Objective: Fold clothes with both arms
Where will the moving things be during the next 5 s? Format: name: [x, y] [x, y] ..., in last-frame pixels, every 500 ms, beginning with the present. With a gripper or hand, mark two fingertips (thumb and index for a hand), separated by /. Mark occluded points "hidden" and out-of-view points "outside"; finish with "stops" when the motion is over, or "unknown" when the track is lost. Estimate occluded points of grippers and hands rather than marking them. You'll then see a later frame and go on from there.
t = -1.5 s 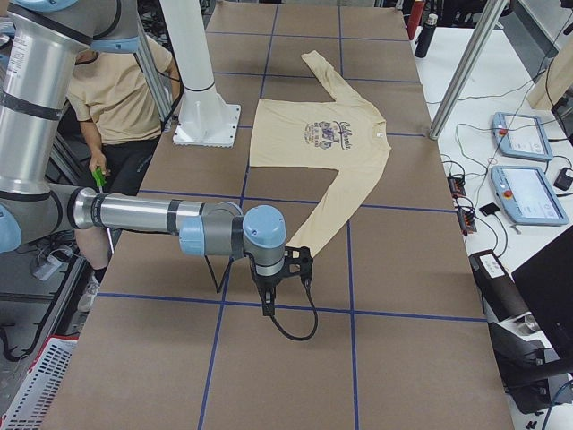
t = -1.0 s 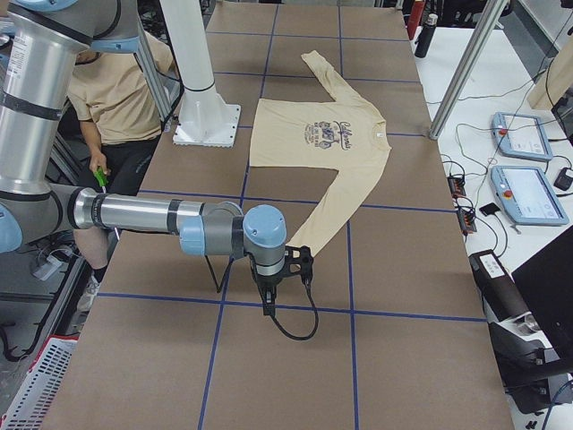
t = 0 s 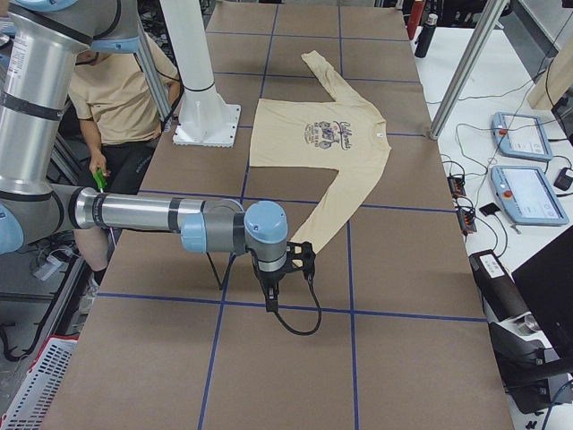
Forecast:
green-handled reacher stick: [113, 235] [115, 233] [117, 232] [117, 232] [113, 234] hidden hidden [48, 255] [40, 274] [29, 298] [21, 314]
hand on the left: [106, 173]/[95, 175] [106, 174]/[96, 175] [107, 174]/[96, 176] [107, 174]/[96, 176] [103, 171]/[93, 175] outside outside [26, 173]/[11, 179] outside outside outside
robot's right gripper: [271, 275]/[272, 306] [290, 254]/[295, 283] [300, 237]/[310, 266] [302, 232]/[308, 261] [307, 228]/[306, 254] [305, 238]/[303, 261] [303, 246]/[302, 266] [303, 251]/[302, 265] [302, 253]/[301, 267] [302, 257]/[302, 259] [307, 231]/[307, 232]

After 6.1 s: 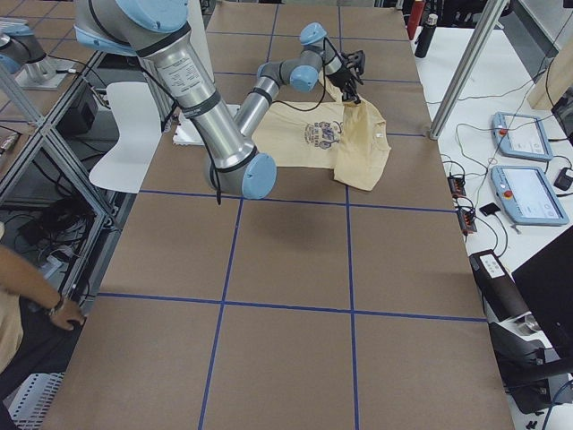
robot's left gripper: outside outside outside outside outside/[332, 6] [334, 19]/[324, 27] [327, 36]/[319, 43] [322, 45]/[315, 52] [319, 50]/[315, 54] [318, 52]/[314, 55] [316, 54]/[314, 56]
robot's right gripper: [359, 101]/[359, 102] [361, 82]/[360, 82] [354, 75]/[353, 78] [354, 64]/[348, 75] [363, 83]/[358, 95] [343, 135]/[346, 151] [324, 183]/[330, 205] [312, 208]/[318, 232] stops

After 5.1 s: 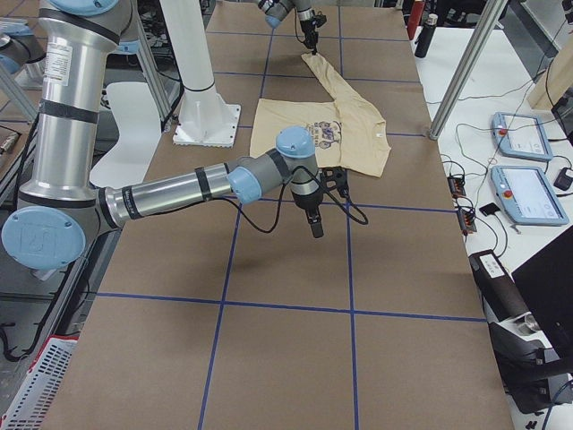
robot's left gripper: [316, 54]/[314, 56] [314, 55]/[314, 55] [324, 53]/[324, 53] [341, 71]/[341, 71] [357, 108]/[357, 109] [357, 130]/[358, 133] [351, 122]/[351, 131] [332, 94]/[326, 102] [308, 76]/[302, 83] [284, 87]/[280, 95] [270, 95]/[268, 101]
robot's right gripper: [312, 211]/[318, 236] [312, 211]/[319, 235] [313, 211]/[319, 235] [313, 212]/[319, 236] [313, 213]/[319, 237] [314, 214]/[319, 239] [321, 195]/[324, 219] [307, 160]/[304, 181] [277, 150]/[273, 168] [268, 149]/[264, 166] [269, 146]/[265, 163]

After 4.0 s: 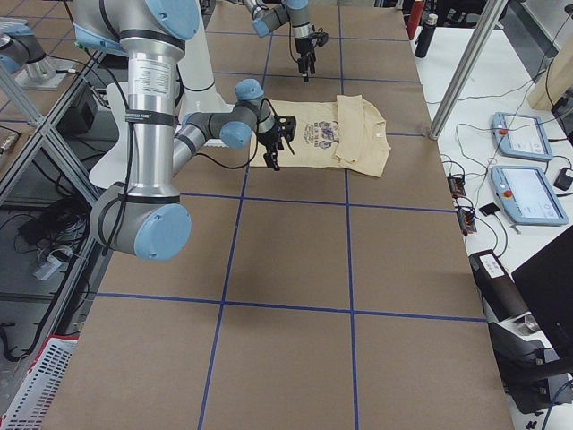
robot's left gripper: [307, 76]/[302, 83] [283, 87]/[279, 95] [270, 95]/[267, 101] [262, 98]/[260, 103] stops
robot's right gripper: [276, 150]/[273, 168] [268, 148]/[264, 166] [269, 146]/[265, 163] [269, 147]/[264, 163] [268, 147]/[264, 164] [268, 149]/[263, 166] [265, 150]/[259, 166] [254, 153]/[250, 165] [252, 157]/[249, 166] [254, 160]/[252, 168] [254, 163]/[253, 166]

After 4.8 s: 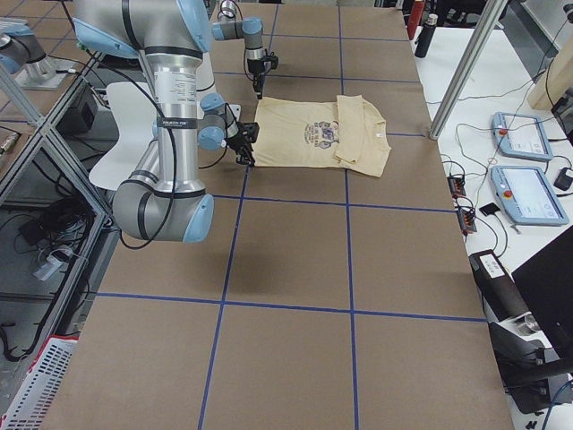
pale yellow long-sleeve shirt: [321, 133] [314, 128] [306, 123] [303, 122] [303, 124] [311, 125] [314, 126] stops
robot's left gripper: [260, 99]/[260, 100] [260, 99]/[260, 99] [252, 81]/[252, 81] [239, 51]/[239, 51] [260, 66]/[260, 66] [295, 66]/[295, 66] [324, 74]/[324, 75] [336, 78]/[334, 83] [324, 68]/[319, 77] [297, 84]/[294, 91] [289, 95]/[287, 100]
robot's right gripper: [254, 163]/[253, 166] [254, 163]/[254, 164] [254, 142]/[254, 143] [235, 118]/[235, 118] [273, 119]/[273, 119] [312, 121]/[312, 122] [331, 133]/[331, 133] [342, 136]/[339, 144] [339, 130]/[336, 147] stops

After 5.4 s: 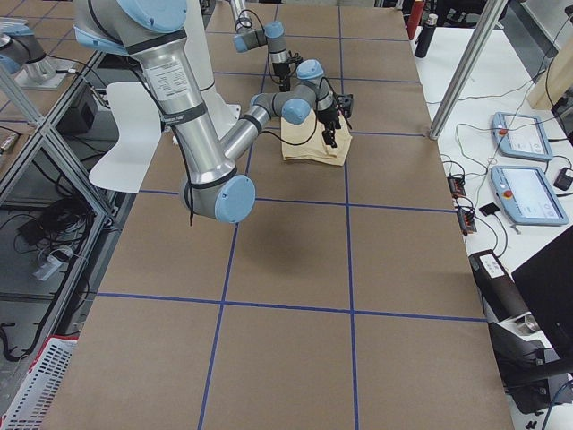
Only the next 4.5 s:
pale yellow long-sleeve shirt: [315, 130] [322, 123] [329, 116] [337, 111] [348, 110] [353, 109] stops
green-handled reacher stick: hidden hidden hidden [511, 144] [512, 154] stops
robot's left gripper: [289, 101]/[288, 103] [295, 96]/[295, 96] [333, 83]/[333, 83] [379, 87]/[379, 87] [395, 71]/[393, 78] [378, 56]/[373, 67] [348, 59]/[343, 67] [327, 80]/[324, 84] [318, 88]/[317, 91] [316, 88]/[314, 91]
robot's right gripper: [338, 130]/[335, 147] [338, 130]/[335, 147] [338, 130]/[334, 147] [337, 129]/[333, 146] [336, 127]/[332, 144] [331, 115]/[324, 131] [325, 109]/[316, 123] [318, 113]/[312, 122] stops

